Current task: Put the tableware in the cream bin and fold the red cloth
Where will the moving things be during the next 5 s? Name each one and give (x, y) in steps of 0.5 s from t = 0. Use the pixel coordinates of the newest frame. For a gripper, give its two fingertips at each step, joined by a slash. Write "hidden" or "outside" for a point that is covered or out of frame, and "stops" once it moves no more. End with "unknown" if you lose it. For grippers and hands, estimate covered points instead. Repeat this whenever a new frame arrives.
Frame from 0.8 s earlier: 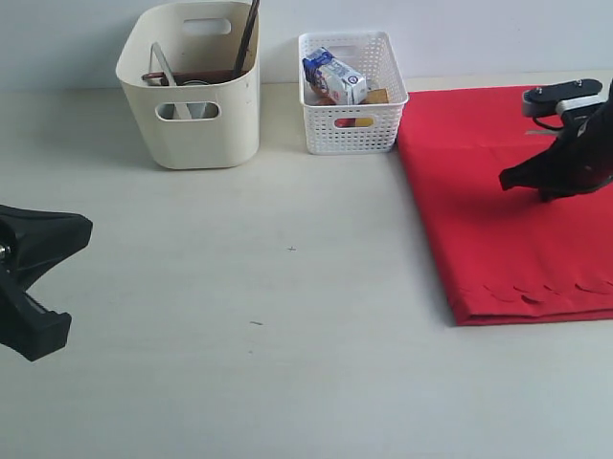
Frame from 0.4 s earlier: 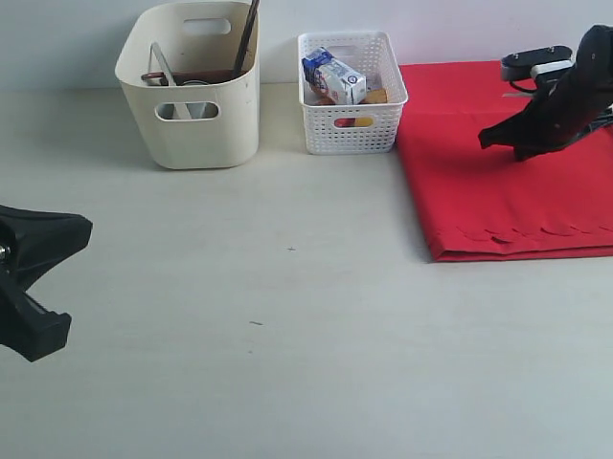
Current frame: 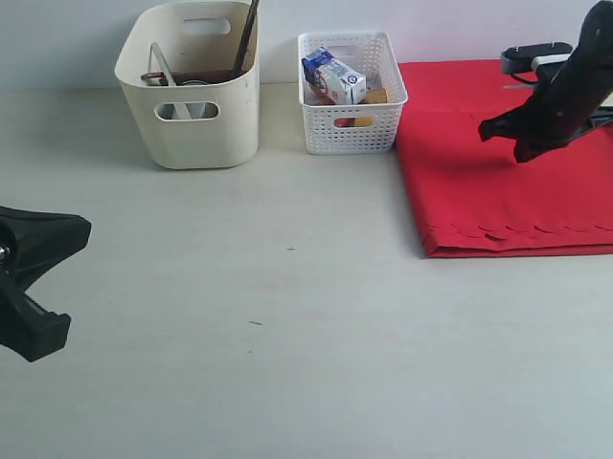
robot's left gripper: (178, 178)/(180, 179) (170, 163)/(172, 165) (165, 155)/(167, 157) (165, 155)/(167, 157) (165, 155)/(167, 157) (165, 155)/(167, 157) (165, 155)/(167, 157) (165, 155)/(167, 157) (129, 116)/(131, 118) outside outside
robot's right gripper: (521, 154)/(521, 154) (600, 37)/(600, 37) outside outside outside outside outside stops

